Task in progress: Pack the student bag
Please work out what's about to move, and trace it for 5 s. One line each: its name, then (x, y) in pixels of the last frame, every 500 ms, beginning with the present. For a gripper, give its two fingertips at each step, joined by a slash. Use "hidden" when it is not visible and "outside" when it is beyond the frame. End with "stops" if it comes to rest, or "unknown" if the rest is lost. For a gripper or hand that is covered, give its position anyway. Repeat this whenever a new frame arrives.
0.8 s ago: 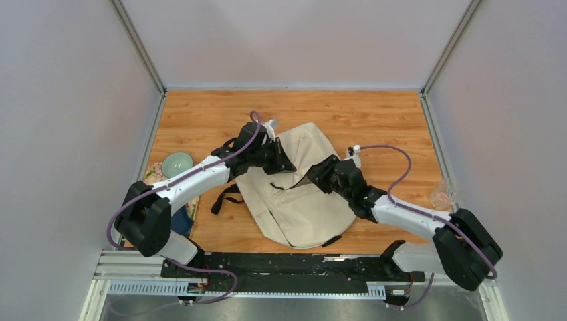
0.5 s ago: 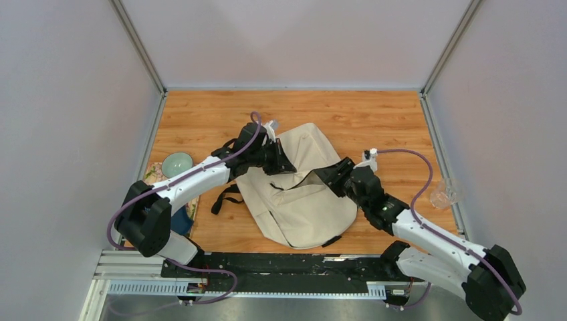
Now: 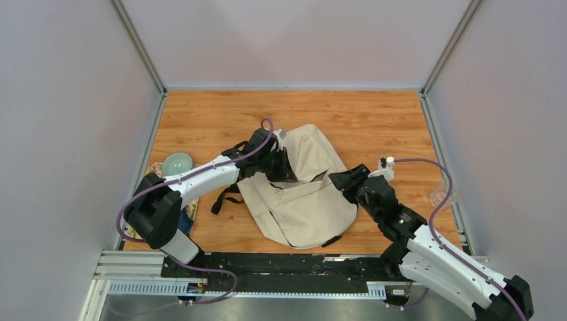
robot's left gripper: (297, 180)/(297, 180) (293, 182)/(297, 182) (267, 180)/(283, 181) (250, 193)/(269, 193) (255, 198)/(272, 195) (263, 195)/(270, 193) (265, 191)/(265, 191) stops
robot's right gripper: (330, 175)/(337, 181) (319, 172)/(323, 175) (308, 170)/(309, 170) (310, 177)/(310, 177) (309, 166)/(312, 167) (297, 174)/(302, 175) (280, 179)/(289, 178) (270, 188)/(280, 184) (271, 186)/(281, 181) (272, 183)/(282, 179) (277, 183)/(283, 180)

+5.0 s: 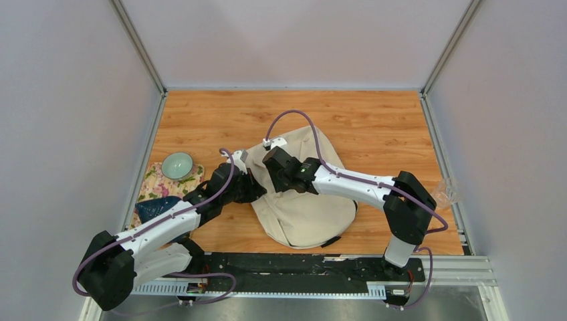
cream fabric backpack: (300, 187) (299, 188) (297, 188) (295, 189) (295, 189) (295, 189) (293, 189) stops
robot's left gripper: (265, 190)/(265, 190) (265, 190)/(265, 190) (263, 189)/(263, 189) (258, 190)/(258, 190) (252, 194)/(263, 191) (262, 203)/(271, 198) (265, 199)/(265, 199) (254, 198)/(254, 198) (258, 191)/(258, 191) (242, 185)/(254, 183) (240, 212)/(252, 209)
robot's right gripper: (277, 183)/(283, 180) (282, 181)/(282, 181) (308, 175)/(308, 175) (322, 172)/(322, 172) (323, 173)/(323, 173) (321, 173)/(321, 173) (324, 173)/(324, 173) (326, 173)/(326, 173) (331, 179)/(333, 180) (339, 177)/(357, 185) (331, 207)/(347, 217)

